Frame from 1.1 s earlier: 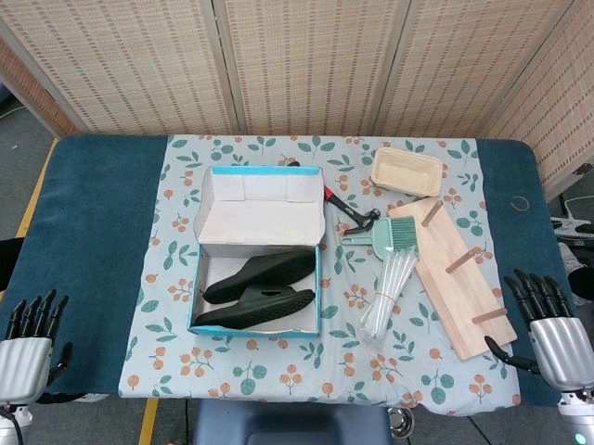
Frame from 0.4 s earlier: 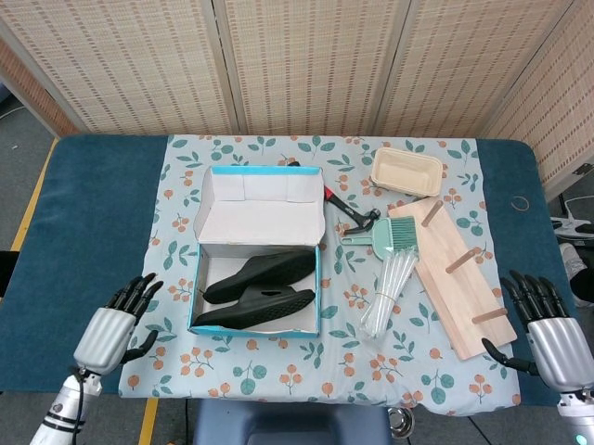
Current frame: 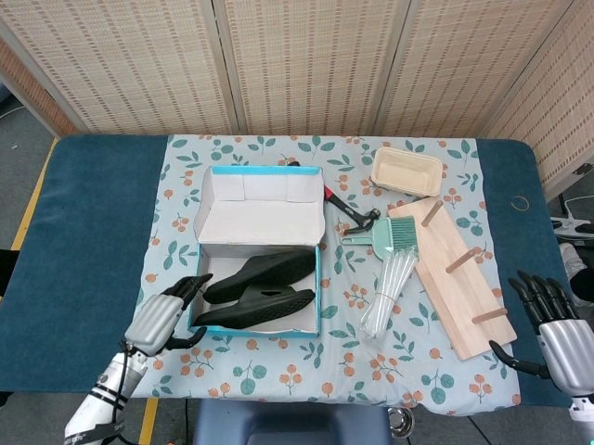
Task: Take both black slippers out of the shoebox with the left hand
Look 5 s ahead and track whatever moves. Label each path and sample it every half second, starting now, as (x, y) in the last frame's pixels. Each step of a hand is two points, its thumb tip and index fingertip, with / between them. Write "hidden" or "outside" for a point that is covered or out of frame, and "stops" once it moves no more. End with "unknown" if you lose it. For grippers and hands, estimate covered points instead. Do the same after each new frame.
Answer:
black slipper: (254, 309) (254, 309) (255, 310) (256, 311) (259, 290) (241, 272) (158, 231) (80, 225) (102, 247) (115, 257) (116, 261)
left robot hand: (204, 328)/(212, 275) (235, 325)/(242, 285) (235, 321)/(243, 290) (236, 323)/(242, 297) (236, 320)/(238, 293) (220, 299)/(220, 275) (143, 264)/(136, 241) (71, 254)/(61, 233) (97, 272)/(85, 243) (122, 288)/(104, 243) (162, 299)/(147, 243)

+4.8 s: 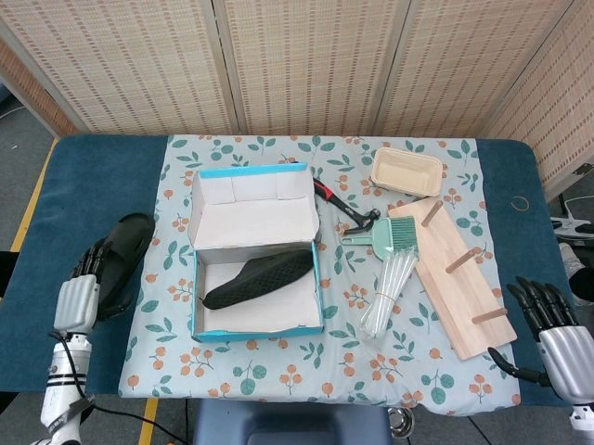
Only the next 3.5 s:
black slipper: (259, 279) (259, 279) (259, 280) (255, 278) (221, 254) (141, 251) (70, 275) (68, 288)
left robot hand: (131, 296)/(110, 242) (204, 304)/(195, 247) (242, 307)/(241, 261) (232, 302)/(233, 279) (197, 284)/(196, 261) (121, 286)/(115, 263) (57, 311)/(48, 290) (64, 334)/(51, 296)

